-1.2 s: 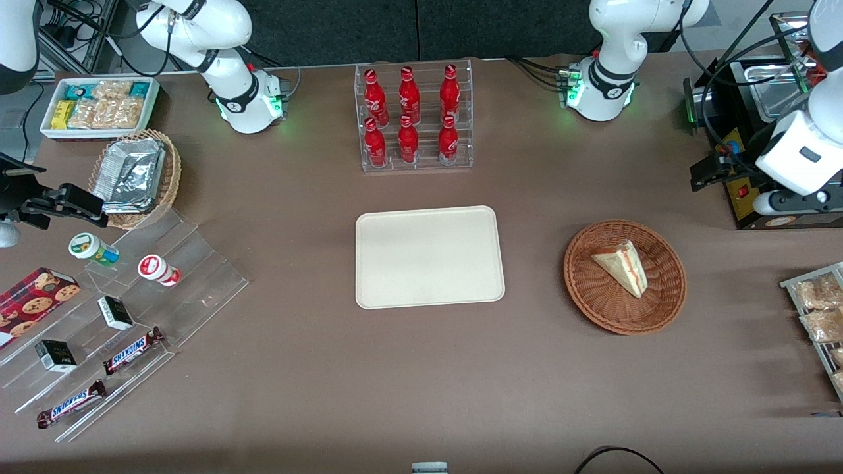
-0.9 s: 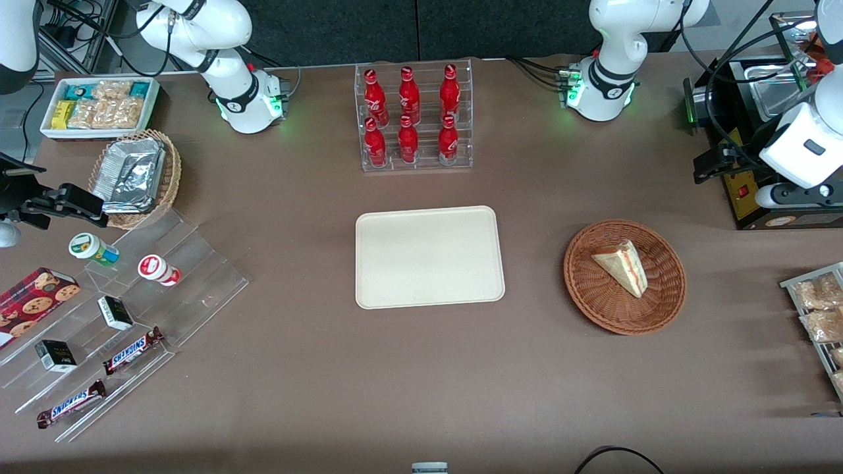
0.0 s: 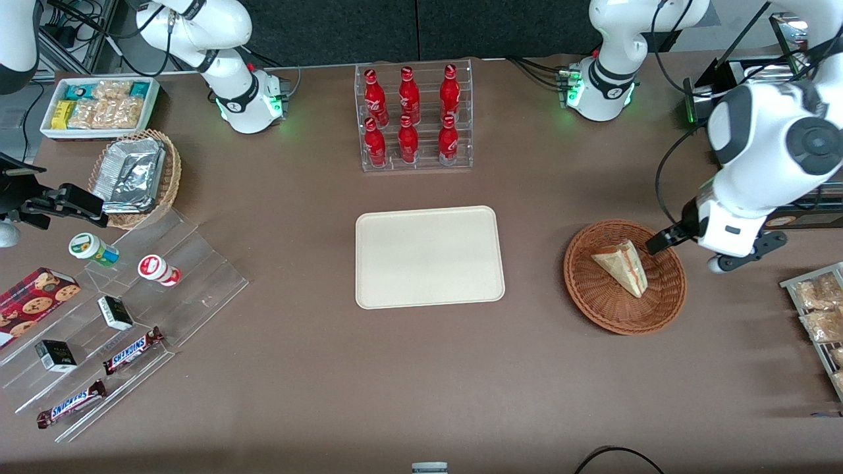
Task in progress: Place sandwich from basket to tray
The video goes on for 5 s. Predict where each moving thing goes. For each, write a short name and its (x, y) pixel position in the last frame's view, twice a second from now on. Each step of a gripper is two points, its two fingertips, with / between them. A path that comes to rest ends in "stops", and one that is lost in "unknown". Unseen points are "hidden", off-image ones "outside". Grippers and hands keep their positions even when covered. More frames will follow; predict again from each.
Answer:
triangular wrapped sandwich: (623, 266) (623, 266) (623, 266) (624, 266) (622, 265) (594, 263) (514, 261) (450, 261) (430, 261) stops
gripper: (652, 250)/(688, 233) (627, 264)/(656, 243) (617, 266)/(644, 245) (614, 264)/(628, 250) (623, 256)/(630, 249) (594, 251)/(600, 247) (508, 242)/(515, 240) (442, 243)/(448, 242) (431, 250)/(437, 250) (429, 248)/(436, 248) (417, 248)/(446, 247)

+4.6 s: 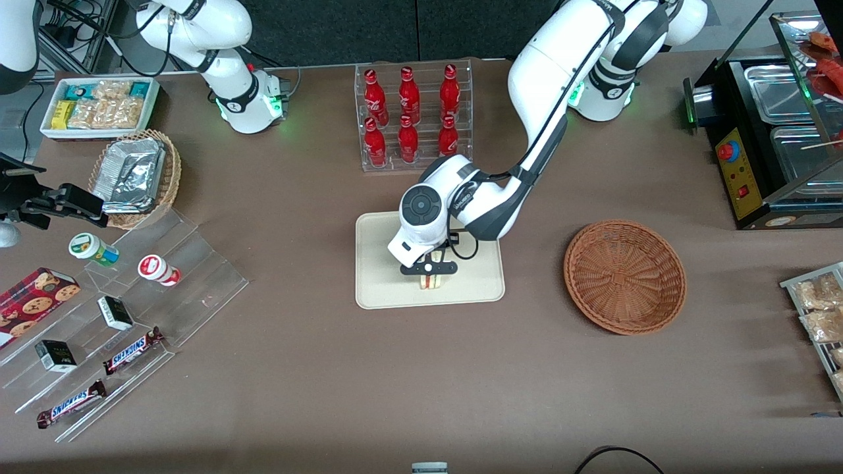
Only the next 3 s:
gripper: (428, 248)/(437, 248) (414, 249)/(447, 247) (416, 256)/(452, 257) (478, 275)/(518, 274) (546, 288)/(588, 286) (614, 267)/(660, 265) (666, 215)/(716, 213)

